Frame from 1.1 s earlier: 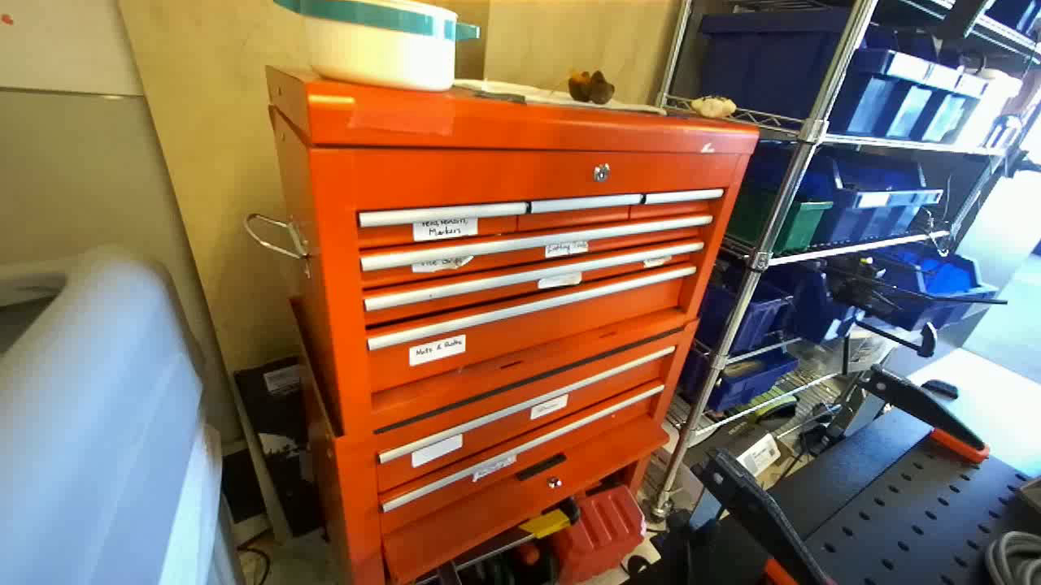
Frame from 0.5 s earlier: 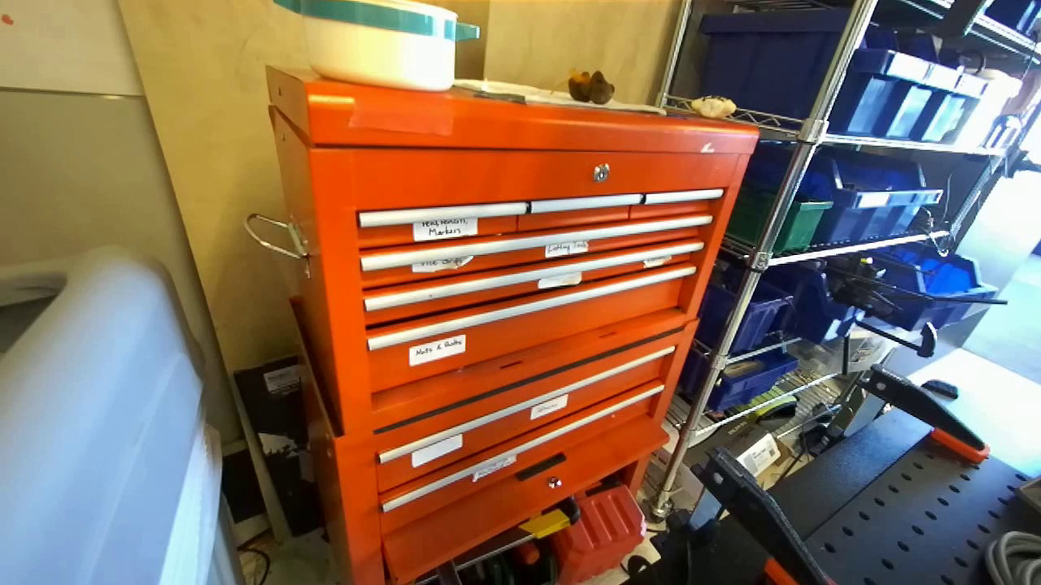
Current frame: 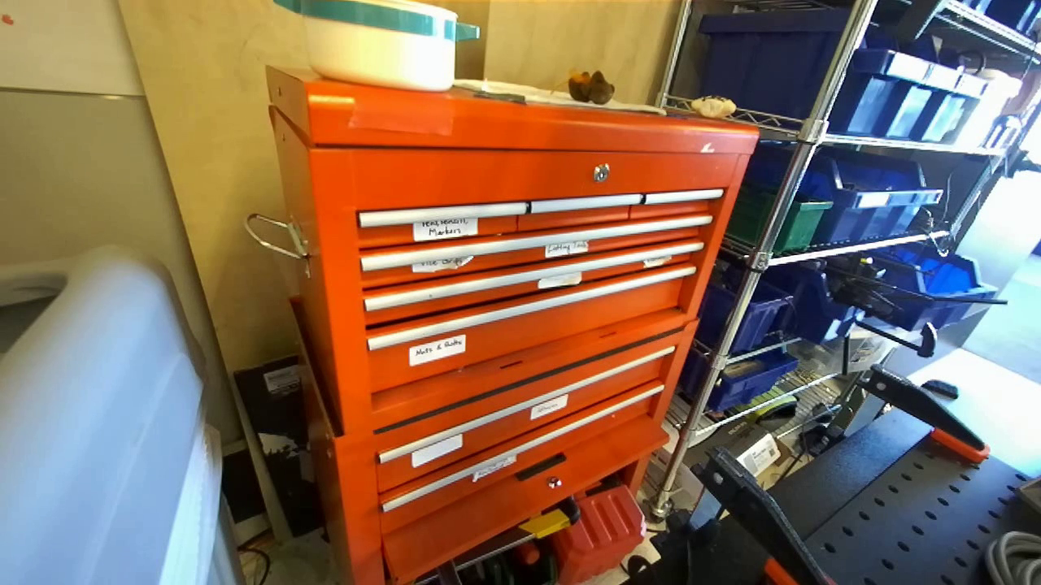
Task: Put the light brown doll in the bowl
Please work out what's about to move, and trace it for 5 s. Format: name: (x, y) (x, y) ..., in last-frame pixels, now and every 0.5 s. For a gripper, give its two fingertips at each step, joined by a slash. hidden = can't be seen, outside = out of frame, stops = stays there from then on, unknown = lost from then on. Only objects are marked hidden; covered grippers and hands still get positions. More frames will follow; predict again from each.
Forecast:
light brown doll: (712, 107) (712, 107) (712, 107) (712, 107) (718, 104) (716, 102) (677, 43) hidden hidden hidden hidden
black robot gripper: outside (765, 19)/(846, 29) (737, 39)/(819, 48) (708, 59)/(790, 69) (697, 101)/(750, 107) (704, 98)/(731, 97) (669, 35)/(692, 33) outside outside outside outside

